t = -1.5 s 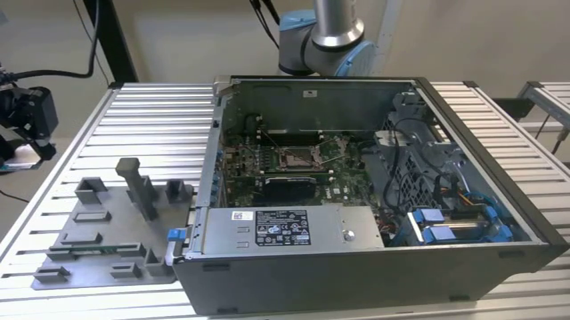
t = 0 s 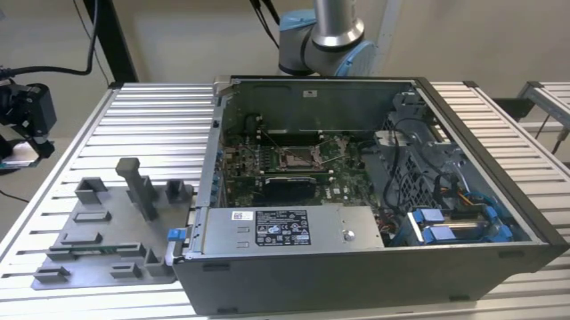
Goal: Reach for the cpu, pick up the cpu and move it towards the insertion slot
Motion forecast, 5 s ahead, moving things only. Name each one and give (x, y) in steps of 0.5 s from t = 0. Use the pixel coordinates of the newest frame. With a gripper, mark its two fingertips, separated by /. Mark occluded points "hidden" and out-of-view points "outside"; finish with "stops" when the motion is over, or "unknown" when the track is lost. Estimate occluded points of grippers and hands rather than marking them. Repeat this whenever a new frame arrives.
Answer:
square CPU chip: (20, 156) (26, 155) (32, 155) (38, 155) (45, 154) (53, 154) (61, 154) (72, 153) (82, 152) (91, 152) (100, 152)
gripper: (28, 155)/(28, 155) (29, 155)/(29, 155) (35, 155)/(35, 155) (43, 155)/(43, 155) (51, 155)/(51, 155) (60, 155)/(60, 155) (67, 154)/(67, 154) (75, 154)/(75, 154) (84, 154)/(84, 154) (93, 154)/(93, 154) (102, 154)/(102, 154)

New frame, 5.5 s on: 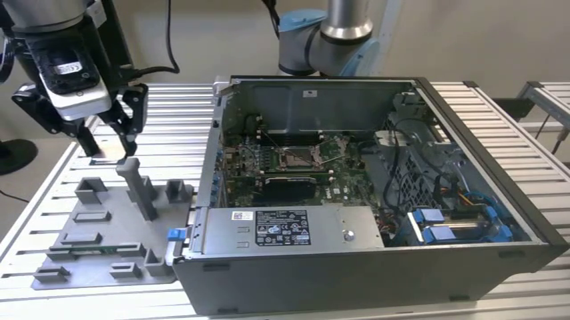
square CPU chip: (109, 152) (118, 151) (126, 151) (134, 150) (142, 149) (149, 149) (154, 149) (157, 149) (161, 149) (165, 149) (169, 149)
gripper: (111, 153)/(111, 153) (120, 153)/(120, 153) (128, 153)/(128, 153) (136, 153)/(136, 153) (144, 153)/(144, 153) (152, 153)/(152, 153) (158, 152)/(158, 152) (161, 152)/(161, 152) (161, 152)/(161, 152) (164, 152)/(164, 152) (170, 152)/(170, 152)

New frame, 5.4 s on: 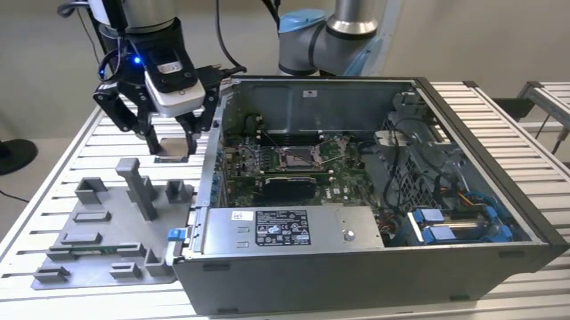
square CPU chip: (173, 149) (177, 149) (182, 148) (186, 148) (190, 148) (193, 148) (194, 148) (195, 148) (199, 148) (208, 148) (216, 148)
gripper: (174, 152)/(174, 152) (179, 152)/(179, 152) (183, 152)/(183, 152) (188, 152)/(188, 152) (193, 152)/(193, 152) (195, 151)/(195, 151) (196, 151)/(196, 151) (196, 151)/(196, 151) (200, 151)/(200, 151) (208, 151)/(208, 151) (216, 151)/(216, 151)

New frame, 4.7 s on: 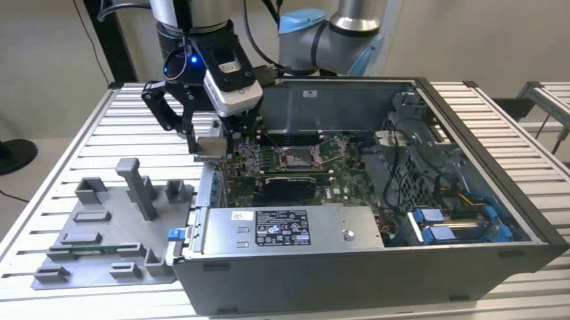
square CPU chip: (211, 148) (220, 148) (228, 147) (236, 147) (242, 147) (249, 146) (256, 146) (263, 146) (270, 145) (276, 145) (282, 145)
gripper: (211, 151)/(211, 151) (219, 151)/(219, 151) (229, 151)/(229, 151) (237, 150)/(237, 150) (244, 150)/(244, 150) (250, 150)/(250, 150) (257, 150)/(257, 150) (263, 150)/(263, 150) (269, 150)/(269, 150) (275, 149)/(275, 149) (280, 149)/(280, 149)

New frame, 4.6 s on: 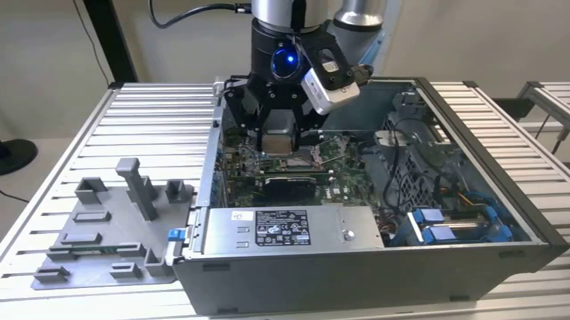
square CPU chip: (277, 145) (284, 145) (290, 144) (298, 144) (306, 143) (315, 143) (323, 142) (323, 142) (324, 141) (324, 138) (324, 135)
gripper: (276, 149)/(276, 149) (282, 149)/(282, 149) (288, 149)/(288, 149) (297, 149)/(297, 149) (306, 148)/(306, 148) (316, 147)/(316, 147) (321, 147)/(321, 147) (322, 146)/(322, 146) (322, 145)/(322, 145) (323, 143)/(323, 143) (323, 139)/(323, 139)

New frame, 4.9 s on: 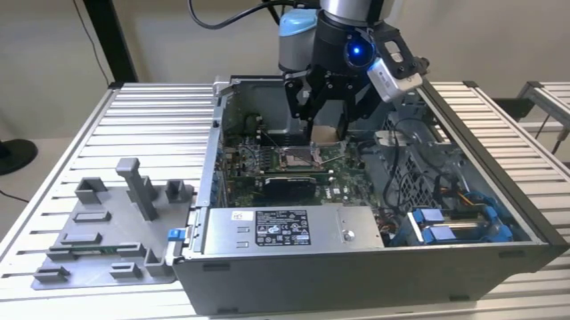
square CPU chip: (324, 135) (324, 133) (324, 131) (324, 128) (324, 126) (324, 124) (324, 120) (322, 116) (319, 113) (317, 110) (315, 107)
gripper: (323, 140)/(323, 140) (323, 136)/(323, 136) (323, 133)/(323, 133) (323, 131)/(323, 131) (323, 129)/(323, 129) (323, 127)/(323, 127) (323, 124)/(323, 124) (321, 119)/(321, 119) (319, 116)/(319, 116) (317, 113)/(317, 113) (314, 109)/(314, 109)

